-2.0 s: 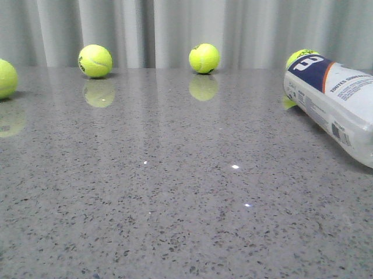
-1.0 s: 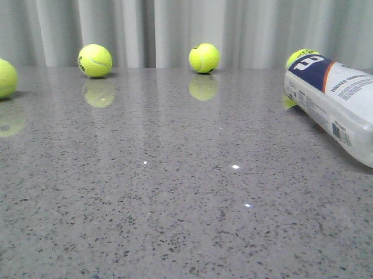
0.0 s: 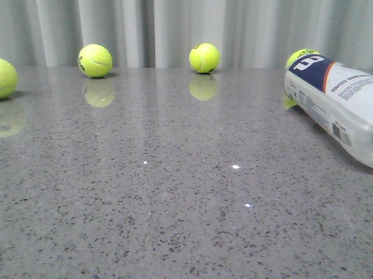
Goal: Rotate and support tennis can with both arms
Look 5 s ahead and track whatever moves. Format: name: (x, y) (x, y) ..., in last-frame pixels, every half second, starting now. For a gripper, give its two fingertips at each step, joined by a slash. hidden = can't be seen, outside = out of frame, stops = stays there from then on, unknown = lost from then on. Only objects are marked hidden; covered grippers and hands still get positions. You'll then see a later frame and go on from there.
white Wilson tennis can: (340, 105) (340, 105) (340, 105) (343, 105) (289, 53) (210, 41) (187, 71) (186, 85) (185, 90) (184, 94) (183, 88)
robot's right gripper: outside outside (324, 77)/outside (325, 87)/(368, 100) (281, 12)/(313, 23) (194, 35)/(201, 28) (187, 72)/(186, 60) (186, 87)/(186, 75) (184, 90)/(184, 75) (193, 64)/(191, 48) (204, 2)/(204, 2)

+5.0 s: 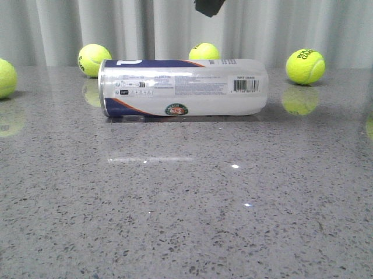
white Wilson tennis can: (183, 88) (182, 78) (182, 78) (182, 77) (182, 82) (182, 85) (182, 81) (182, 78) (182, 85) (182, 84) (182, 81)
robot's left gripper: outside outside outside outside outside outside outside outside outside (49, 55)/(69, 26) (88, 56)/(105, 32)
robot's right gripper: (204, 2)/(204, 2) outside outside outside outside outside stops

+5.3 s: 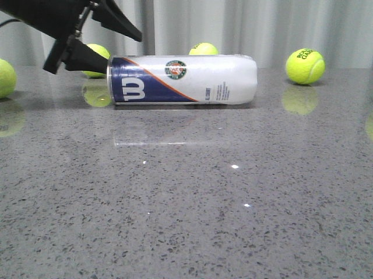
white Wilson tennis can: (182, 80) (202, 73) (169, 27) (129, 7) (122, 42) (135, 53) (132, 46) (135, 42) (148, 43) stops
robot's left gripper: (114, 67)/(131, 44) (145, 50)/(147, 47) outside outside outside outside outside outside outside outside outside

